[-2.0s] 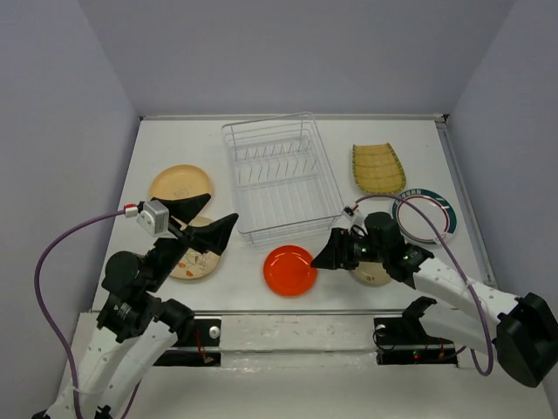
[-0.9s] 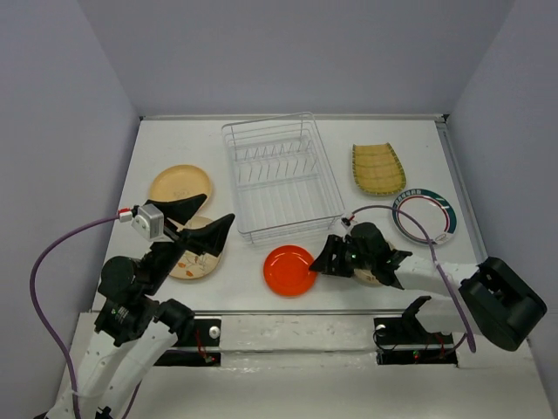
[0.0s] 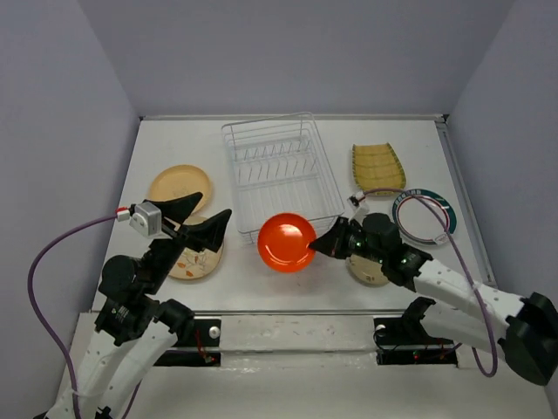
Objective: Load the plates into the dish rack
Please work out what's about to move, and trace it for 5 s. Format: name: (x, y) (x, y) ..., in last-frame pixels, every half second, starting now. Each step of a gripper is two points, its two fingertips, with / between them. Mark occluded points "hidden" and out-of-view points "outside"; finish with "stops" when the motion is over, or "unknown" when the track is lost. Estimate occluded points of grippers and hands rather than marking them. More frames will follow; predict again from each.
red-orange plate: (287, 242) hidden hidden hidden (307, 151) stops
beige plate with bird pattern: (192, 248) (192, 248) (192, 248) (192, 248) (192, 248) (192, 248) (192, 248) (192, 248) (191, 248) (194, 254) (234, 264)
robot's left gripper: (201, 192)/(229, 208) (191, 192)/(221, 201) (193, 196)/(222, 205) (189, 196)/(218, 204) (177, 196)/(207, 198) (175, 196)/(205, 196) (167, 194)/(197, 195) (164, 195)/(193, 199) stops
robot's right gripper: (309, 244)/(309, 244) (321, 149)/(321, 149) (321, 133)/(321, 133) (323, 139)/(323, 139) (312, 144)/(324, 143) (256, 191)/(273, 189) (219, 266)/(230, 267) (206, 264)/(218, 270) (215, 259)/(218, 261) (220, 264)/(220, 264) (253, 270)/(263, 274)

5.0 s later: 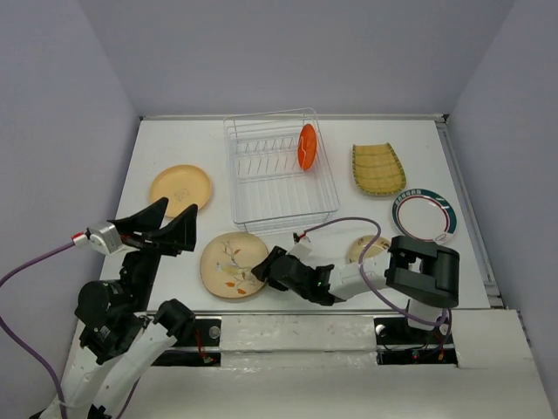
beige plate with bird pattern: (235, 264) (231, 264) (274, 194) (316, 125) hidden hidden (301, 141) stops
white plate with green rim: (424, 216) (424, 216) (424, 216) (424, 216) (424, 216) (424, 216) (424, 216) (423, 215) (422, 213) (421, 210) (407, 175)
robot's left gripper: (165, 197)/(193, 203) (168, 197)/(196, 202) (161, 198)/(189, 202) (159, 199)/(187, 203) (160, 200)/(188, 205) (161, 200)/(189, 205) (161, 200)/(189, 205) (159, 202)/(186, 209) (159, 205)/(185, 214) stops
robot's right gripper: (253, 270)/(263, 274) (258, 269)/(258, 269) (265, 264)/(265, 264) (338, 122)/(338, 122) (318, 108)/(318, 108) (311, 116)/(311, 116) (301, 119)/(313, 115) (378, 140)/(394, 146) (452, 224)/(458, 243) (435, 227)/(437, 236) (458, 228)/(458, 228)

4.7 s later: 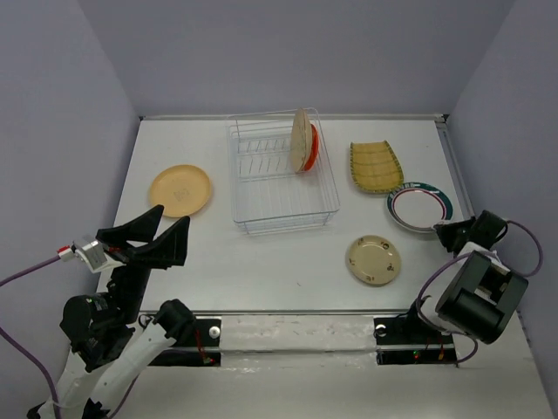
white plate with green rim: (419, 207) (396, 148) (347, 102) (294, 95) (292, 118) (290, 130) (289, 142) stops
robot's left gripper: (160, 205)/(185, 215) (160, 205)/(185, 215) (162, 203)/(188, 211) (161, 203)/(188, 210) (161, 203)/(188, 210) (161, 203)/(188, 210) (162, 203)/(189, 209) (176, 199)/(205, 206) (190, 198)/(218, 206) (190, 199)/(218, 208) (186, 202)/(212, 213)
robot's right gripper: (438, 228)/(438, 228) (474, 200)/(474, 200) (350, 85)/(350, 85) (298, 92)/(298, 92) (292, 109)/(292, 109) (281, 126)/(281, 126) (289, 140)/(289, 140) (281, 150)/(303, 147) (366, 229)/(384, 238) (381, 251)/(400, 268) (382, 248)/(400, 264)

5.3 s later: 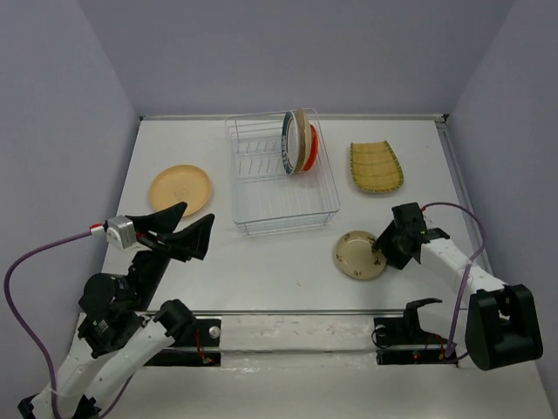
small cream patterned plate: (361, 255) (360, 247) (366, 217) (281, 134) hidden hidden (272, 138) (274, 143) hidden hidden hidden
robot's left gripper: (185, 202)/(211, 213) (184, 201)/(211, 211) (187, 200)/(214, 209) (182, 198)/(210, 206) (181, 198)/(209, 205) (182, 197)/(211, 204) (186, 197)/(214, 204) (190, 197)/(219, 204) (192, 196)/(221, 203) (195, 196)/(224, 203) (197, 195)/(226, 202)
robot's right gripper: (371, 250)/(383, 260) (371, 255)/(372, 255) (388, 223)/(388, 223) (307, 124)/(307, 124) (289, 120)/(289, 120) (282, 127)/(282, 127) (283, 131)/(283, 131) (285, 140)/(285, 140) (283, 146)/(283, 146) (278, 153)/(278, 153) (277, 138)/(277, 138)

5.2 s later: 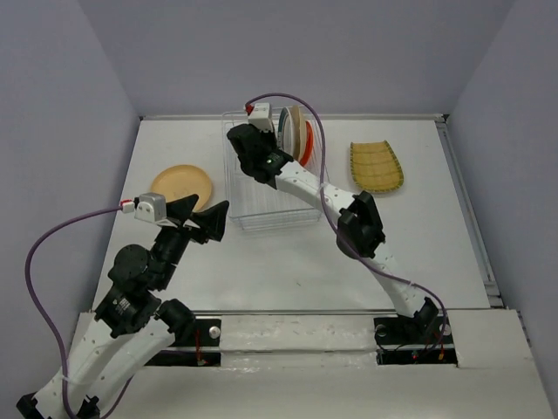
beige plate with bird pattern: (296, 137) (296, 137) (296, 137) (295, 139) (293, 144) stops
white plate with green rim: (286, 139) (286, 139) (286, 139) (285, 142) (283, 147) (282, 151) (282, 152) (282, 152) (282, 152) (282, 152) hidden
small cream patterned plate: hidden hidden (269, 148) (268, 151) (267, 159) (265, 164) (264, 164) (264, 164) (264, 164) hidden (264, 164)
round yellow plate: (180, 190) (180, 190) (180, 190) (180, 190) (180, 190) (180, 190) (182, 189) (175, 165) (201, 150) (249, 168) (247, 160)
white wire dish rack: (276, 168) (276, 168) (276, 168) (277, 171) (279, 178) (280, 182) stops
robot's left gripper: (197, 195)/(227, 200) (201, 193)/(231, 195) (198, 189)/(227, 183) (175, 217)/(197, 202) (173, 229)/(188, 210) (165, 223)/(175, 202) (164, 215)/(170, 202) (165, 202)/(165, 202) (159, 149)/(159, 149) (223, 178)/(223, 178) (176, 178)/(208, 178)
robot's right gripper: (274, 138)/(274, 138) (257, 153)/(273, 150) (317, 174)/(335, 173) (325, 189)/(329, 189) (337, 190)/(337, 190) (327, 193)/(339, 187) (326, 176)/(349, 167) (325, 166)/(346, 157) (288, 169)/(302, 159) (271, 173)/(279, 169) (260, 150)/(263, 150)

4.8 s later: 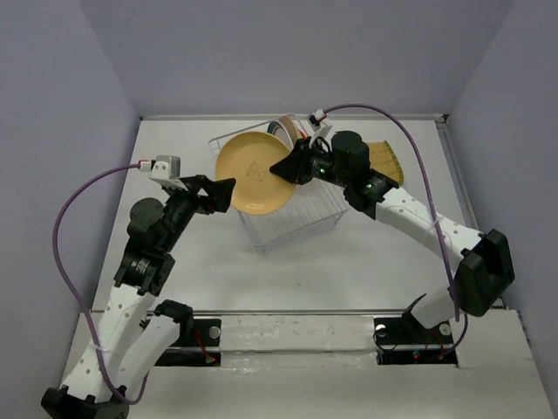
round yellow plate: (255, 173) (245, 150) (257, 146) (254, 153) (254, 156) (253, 160) stops
yellow woven bamboo plate: (376, 167) (376, 167) (376, 167) (376, 167) (376, 167) (376, 167) (376, 167) (376, 167) (379, 157) (381, 126) (320, 140)
robot's left gripper: (203, 175)/(231, 178) (176, 182)/(208, 183) (175, 185)/(207, 188) (175, 185)/(207, 188) (175, 185)/(208, 188) (177, 185)/(209, 188) (178, 185)/(210, 189) (182, 185)/(214, 188) (200, 183)/(231, 189) (214, 179)/(243, 186) (220, 176)/(247, 186)
robot's right gripper: (270, 168)/(272, 167) (260, 144)/(263, 143) (270, 140)/(272, 139) (266, 148)/(269, 147) (260, 154)/(265, 153) (255, 160)/(273, 155) (369, 165)/(385, 174) (379, 191)/(386, 205) (376, 185)/(376, 185) (400, 140)/(400, 140) (351, 155)/(351, 155)

